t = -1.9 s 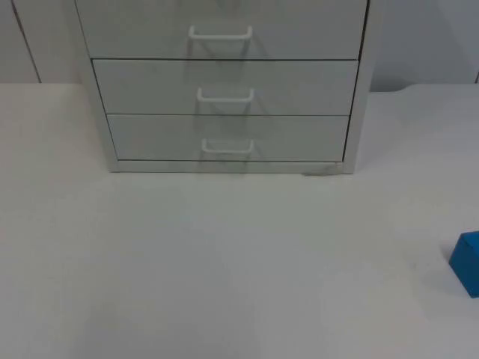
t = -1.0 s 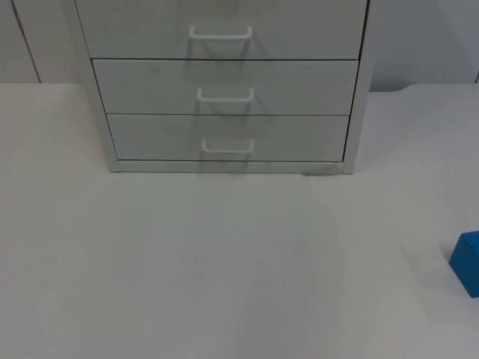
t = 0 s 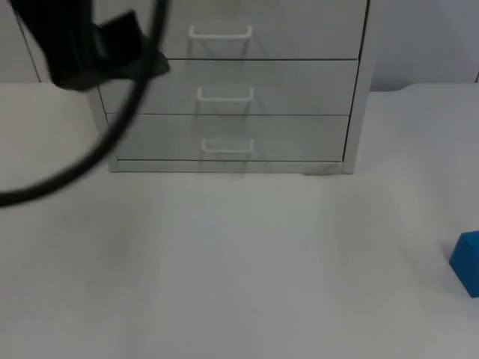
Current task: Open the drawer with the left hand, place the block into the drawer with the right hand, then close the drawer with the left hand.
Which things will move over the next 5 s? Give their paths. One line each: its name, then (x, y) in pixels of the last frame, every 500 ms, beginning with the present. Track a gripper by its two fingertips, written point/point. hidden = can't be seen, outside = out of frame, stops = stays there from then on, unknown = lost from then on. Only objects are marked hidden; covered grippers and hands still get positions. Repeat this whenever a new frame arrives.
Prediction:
robot's left gripper: outside/(145, 57) (205, 54)/(208, 152) (226, 84)/(217, 169) (234, 101)/(228, 185) (219, 127)/(221, 202) (217, 129)/(236, 197) (203, 119)/(235, 177) (210, 129)/(248, 182) (262, 169)/(274, 235) (251, 161)/(266, 226) (234, 155)/(250, 218)

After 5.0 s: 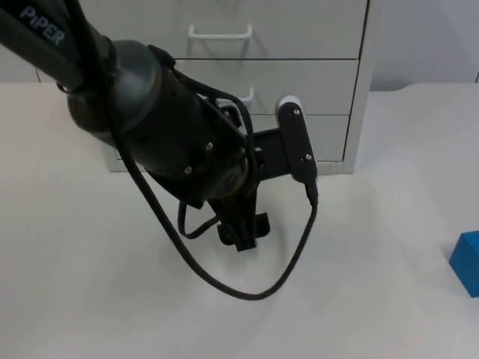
robot's left gripper: (234, 155)/(250, 218) (236, 146)/(254, 207) (234, 148)/(253, 208) (233, 147)/(251, 207) (232, 153)/(245, 212) (238, 164)/(245, 225) (233, 167)/(234, 185) (227, 167)/(228, 172) (225, 162)/(226, 168) (229, 164)/(231, 170) (229, 168)/(230, 174)

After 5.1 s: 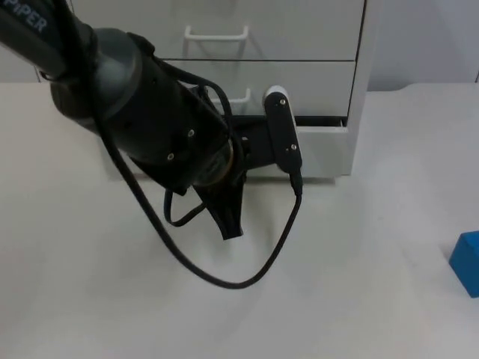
white drawer: (223, 147) (222, 159) (223, 160) (225, 167) (228, 175) (228, 182) (229, 188) (225, 194) stops
robot's left gripper: (227, 174)/(228, 180) (230, 200)/(231, 207) (236, 201)/(238, 208) (237, 222)/(238, 228) (245, 237)/(246, 243) (244, 260)/(246, 266) (246, 266)/(247, 271) (286, 300)/(286, 300) (312, 234)/(312, 234) (217, 42)/(217, 42) outside

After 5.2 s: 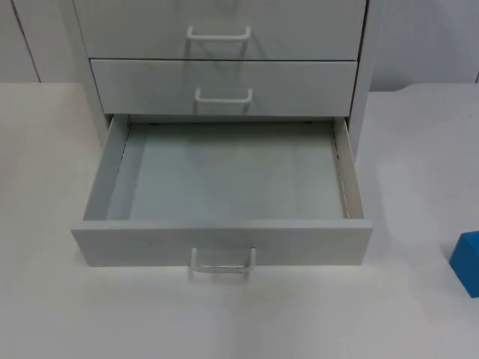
blue cube: (474, 263) (474, 263) (474, 263) (474, 263) (474, 263) (474, 263) (474, 263) (474, 263) (476, 263) (478, 263) (473, 210)
robot's right gripper: outside outside outside outside outside outside outside (467, 232)/outside (471, 250)/outside outside outside

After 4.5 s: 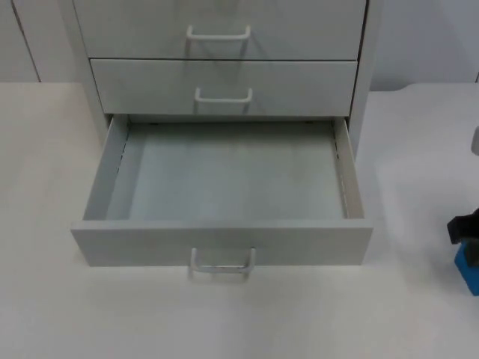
blue cube: (478, 263) (473, 210) (468, 157) (444, 84) (354, 68) (278, 108) (253, 148) (244, 180) (238, 181) stops
robot's right gripper: outside outside outside (453, 54)/outside (345, 71)/(379, 49) (275, 121)/(303, 97) (249, 169)/(274, 147) (242, 187)/(266, 166) (235, 187)/(259, 168) (235, 189)/(259, 170) (222, 196)/(269, 161)

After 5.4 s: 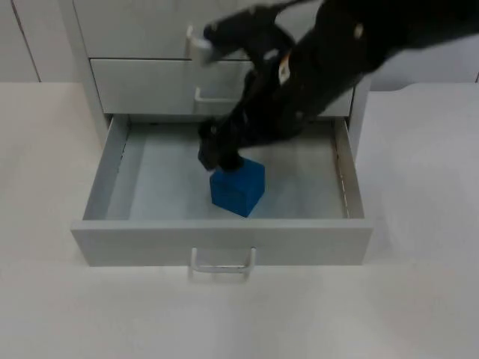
robot's left gripper: outside outside outside outside outside outside outside outside/(50, 39) (91, 63)/(135, 149) (159, 151)/(174, 239) (153, 174)/(161, 263)
robot's right gripper: (221, 159)/(273, 128) (247, 128)/(308, 103) (344, 74)/(416, 55) outside outside outside outside stops

